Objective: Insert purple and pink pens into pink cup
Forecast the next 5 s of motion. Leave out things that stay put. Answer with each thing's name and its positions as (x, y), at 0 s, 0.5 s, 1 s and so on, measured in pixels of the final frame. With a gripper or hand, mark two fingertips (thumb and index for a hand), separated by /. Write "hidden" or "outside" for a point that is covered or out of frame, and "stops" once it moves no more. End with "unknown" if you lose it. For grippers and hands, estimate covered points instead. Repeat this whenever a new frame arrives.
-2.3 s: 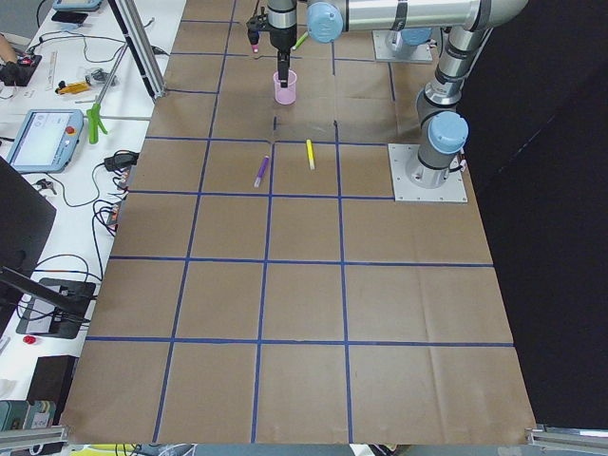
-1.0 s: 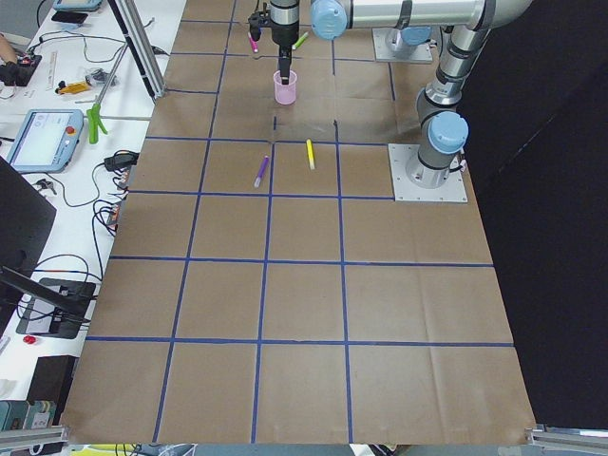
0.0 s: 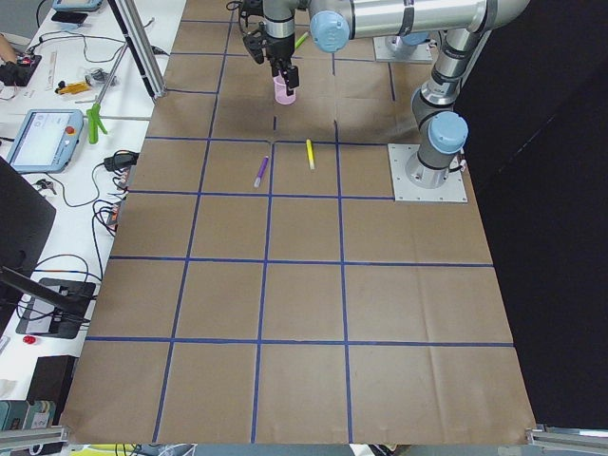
robot's left gripper: (289, 93)/(277, 76) (293, 100)/(269, 89) (293, 111)/(265, 105) (288, 124)/(261, 122) (272, 144)/(245, 142) (265, 157)/(240, 157) (271, 166)/(246, 164) (275, 171)/(251, 169) (274, 171)/(251, 169) (270, 172)/(250, 170) (267, 173)/(253, 172)
robot's right gripper: (268, 33)/(248, 29) (264, 42)/(244, 41) (264, 46)/(246, 49) (261, 48)/(245, 50) (260, 50)/(244, 52) stops

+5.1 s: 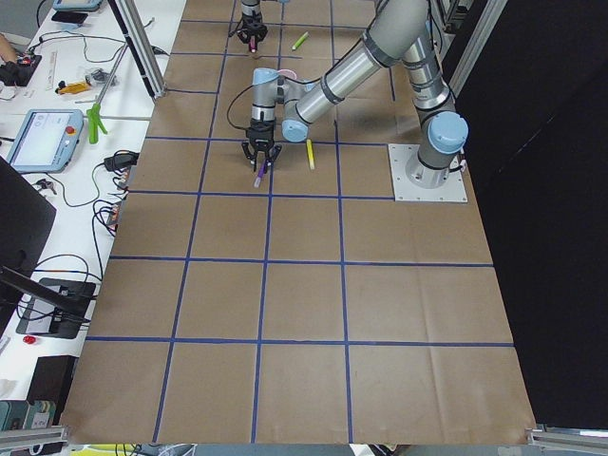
purple pen: (261, 171) (260, 171) (259, 167) (260, 156) (266, 135) (273, 110) (280, 86) stops
pink pen: (253, 42) (251, 38) (250, 25) (251, 18) (253, 20) hidden hidden hidden hidden hidden hidden
robot's left gripper: (266, 173)/(254, 172) (263, 173)/(258, 173) (262, 171)/(257, 171) (261, 159)/(256, 158) (271, 132)/(266, 131) (281, 95)/(276, 94) (284, 81)/(278, 81) stops
robot's right gripper: (255, 52)/(249, 53) (253, 50)/(249, 51) (249, 35)/(245, 35) (251, 29)/(247, 28) (255, 32)/(251, 31) (274, 54)/(269, 52) (285, 64)/(280, 63) (287, 70)/(283, 68) (287, 76)/(282, 75) (286, 81)/(281, 80) (289, 80)/(274, 77)

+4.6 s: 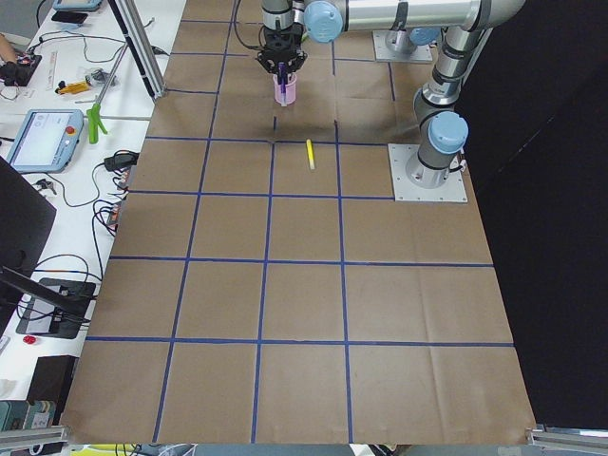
purple pen: (282, 84) (283, 84) (284, 84) (284, 83) (283, 79) (283, 69) (282, 58) (283, 51) (288, 55) (289, 61) (288, 69)
robot's left gripper: (286, 83)/(280, 83) (286, 83)/(281, 83) (287, 83)/(281, 83) (287, 83)/(281, 83) (286, 80)/(281, 81) (285, 69)/(280, 69) (285, 51)/(280, 51) (284, 42)/(280, 42) (292, 46)/(287, 46) (294, 58)/(289, 58) (291, 64)/(286, 64)
robot's right gripper: (288, 82)/(279, 80) (287, 77)/(269, 73) (283, 50)/(262, 44) (287, 8)/(267, 2) outside outside outside outside outside stops

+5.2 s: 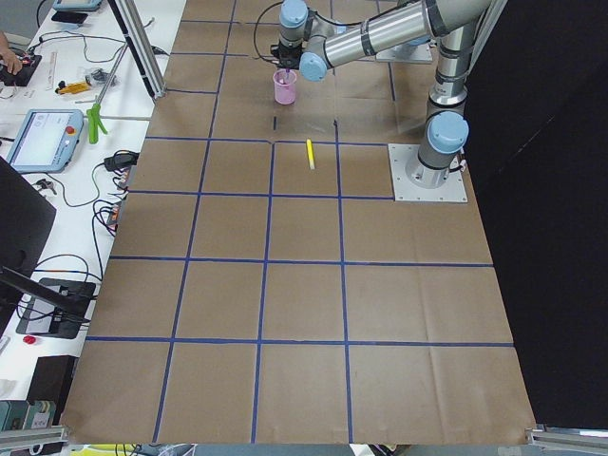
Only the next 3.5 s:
human hand: (21, 65)/(15, 73) (22, 65)/(15, 74) (23, 65)/(15, 76) (15, 56)/(9, 65) (12, 50)/(7, 57) (21, 57)/(16, 62) stops
robot's left gripper: (290, 65)/(286, 65) (289, 67)/(285, 67) (290, 69)/(281, 69) (290, 67)/(268, 63) (281, 71)/(260, 57) (274, 80)/(259, 62) (294, 92)/(287, 76) (306, 84)/(305, 66)

